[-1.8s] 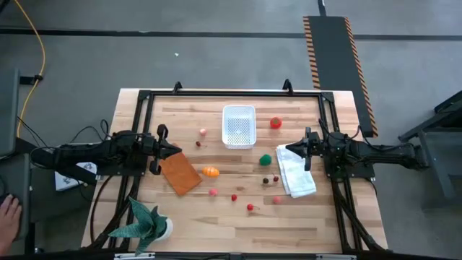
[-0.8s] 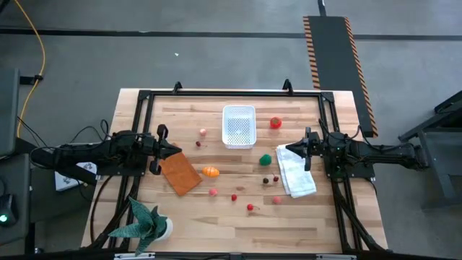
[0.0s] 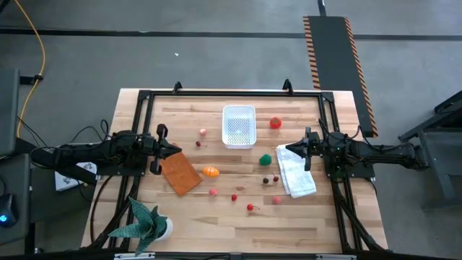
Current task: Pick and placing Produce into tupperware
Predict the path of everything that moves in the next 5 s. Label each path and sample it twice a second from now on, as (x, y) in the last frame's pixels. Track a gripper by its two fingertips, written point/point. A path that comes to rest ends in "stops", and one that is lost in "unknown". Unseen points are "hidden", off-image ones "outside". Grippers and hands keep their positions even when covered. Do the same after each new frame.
robot's left gripper: (182, 150)/(182, 150) (181, 150)/(181, 150) (181, 141)/(181, 141) stops
robot's right gripper: (285, 147)/(285, 147) (285, 147)/(285, 147) (285, 143)/(285, 143) (285, 143)/(285, 143) (292, 125)/(292, 125) (286, 118)/(286, 118) (282, 109)/(282, 109) (277, 99)/(285, 95) (288, 85)/(297, 81) (288, 105)/(295, 101) (290, 107)/(297, 103)

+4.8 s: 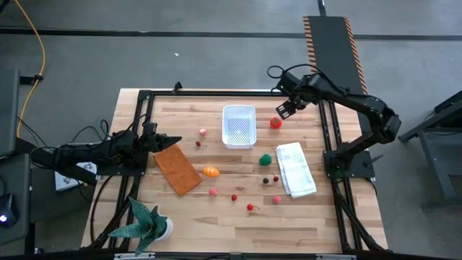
robot's right gripper: (289, 108)/(296, 104) (290, 108)/(297, 103) (281, 109)/(289, 104) (277, 112)/(287, 106) (274, 118)/(283, 111) (274, 127)/(283, 121) (269, 123)/(278, 117) stops

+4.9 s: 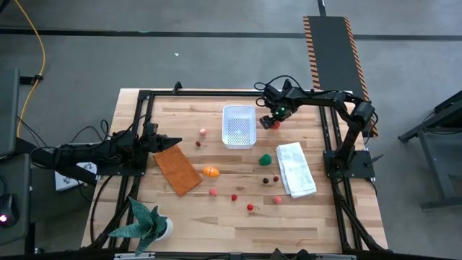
red tomato: (276, 123) (276, 123) (276, 123) (276, 122) (276, 120) (272, 109) (265, 97) (257, 93) (254, 81) (250, 87) (247, 93)
robot's right gripper: (267, 125)/(277, 119) (268, 124)/(278, 119) (269, 125)/(279, 120) (270, 125)/(278, 120) (270, 124)/(279, 120) (265, 112)/(274, 107) (260, 104)/(268, 97) (251, 100)/(258, 93) (249, 87)/(257, 79) (248, 97)/(254, 86) (245, 104)/(250, 92)

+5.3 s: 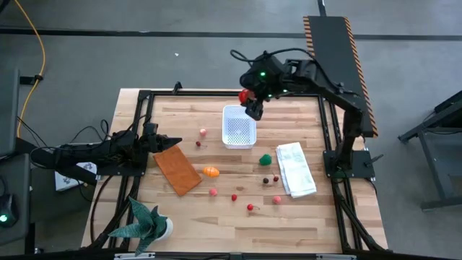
red tomato: (245, 96) (242, 103) (239, 110) (240, 117) (240, 119) (239, 119) (238, 122) (235, 125) (232, 127) stops
robot's right gripper: (242, 105)/(246, 93) (237, 112)/(240, 101) (238, 118)/(241, 108) (238, 127)/(240, 117) (236, 128)/(239, 118) (233, 125)/(237, 117) (234, 129)/(238, 121) (234, 130)/(238, 122) (233, 130)/(238, 122) (235, 129)/(239, 120) (231, 121)/(235, 111)

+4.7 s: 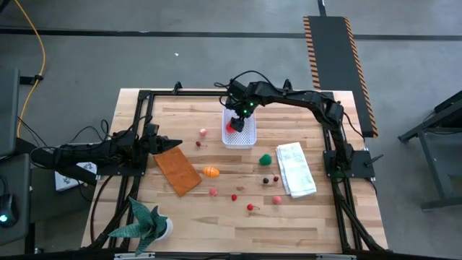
robot's right gripper: (232, 125)/(236, 116) (232, 119)/(236, 108) (236, 116)/(240, 106) (242, 104)/(247, 93) (260, 90)/(266, 78) (284, 84)/(292, 73) (292, 96)/(301, 83) (290, 114)/(298, 103) (285, 139)/(292, 130) (280, 151)/(287, 143) (273, 155)/(279, 145)

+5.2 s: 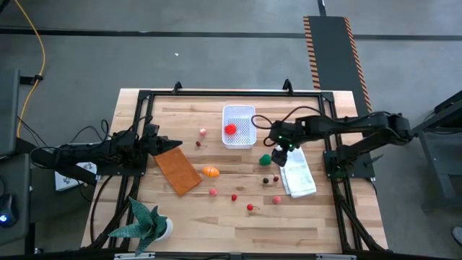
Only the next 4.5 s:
robot's right gripper: (272, 155)/(277, 145) (270, 158)/(273, 146) (271, 161)/(272, 149) (268, 162)/(268, 149) (265, 162)/(264, 150) (267, 165)/(266, 153) (262, 164)/(262, 152) (266, 167)/(266, 155) stops

